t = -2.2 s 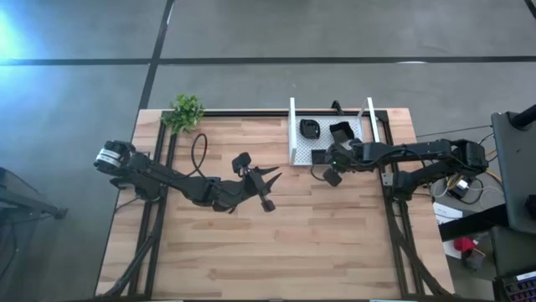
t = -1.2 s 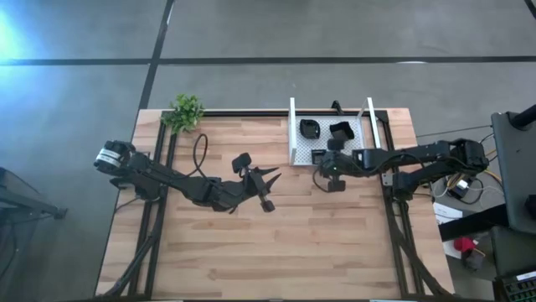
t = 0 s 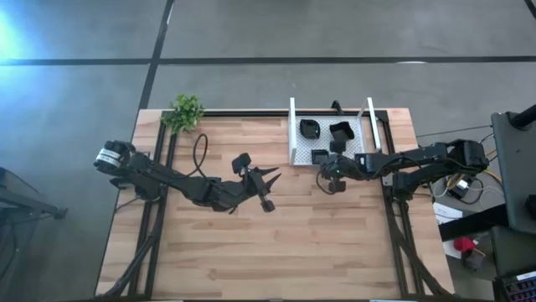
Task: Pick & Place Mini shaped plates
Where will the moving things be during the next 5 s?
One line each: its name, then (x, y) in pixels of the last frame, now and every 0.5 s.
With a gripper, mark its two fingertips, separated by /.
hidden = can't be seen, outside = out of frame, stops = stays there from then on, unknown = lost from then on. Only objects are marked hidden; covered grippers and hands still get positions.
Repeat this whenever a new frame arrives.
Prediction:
robot's left gripper: (278, 169)/(280, 173) (278, 169)/(280, 174) (278, 169)/(280, 174) (278, 169)/(280, 174) (276, 169)/(278, 173) (267, 180)/(267, 180) (243, 181)/(243, 181) (219, 172)/(219, 172) (201, 165)/(201, 165) (192, 162)/(192, 162) (184, 158)/(184, 158)
robot's right gripper: (323, 164)/(323, 164) (321, 162)/(321, 162) (321, 162)/(321, 162) (321, 164)/(321, 161) (318, 162)/(318, 161) (309, 184)/(309, 184) (332, 185)/(332, 185) (344, 179)/(344, 179) (354, 174)/(354, 174) (370, 166)/(370, 166) (382, 161)/(382, 161)

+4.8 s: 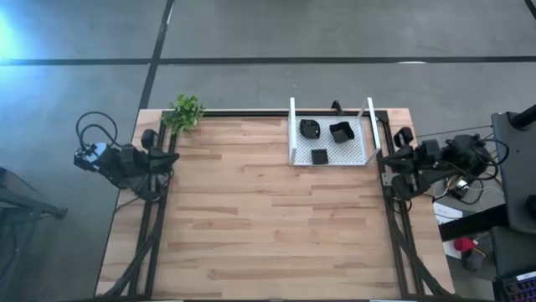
robot's left gripper: (187, 160)/(187, 160) (184, 158)/(184, 158) (196, 170)/(196, 170) (205, 178)/(205, 178) (208, 183)/(208, 183) stops
robot's right gripper: (379, 162)/(379, 162) (378, 163)/(378, 163) (357, 176)/(357, 176) (344, 185)/(344, 185) stops

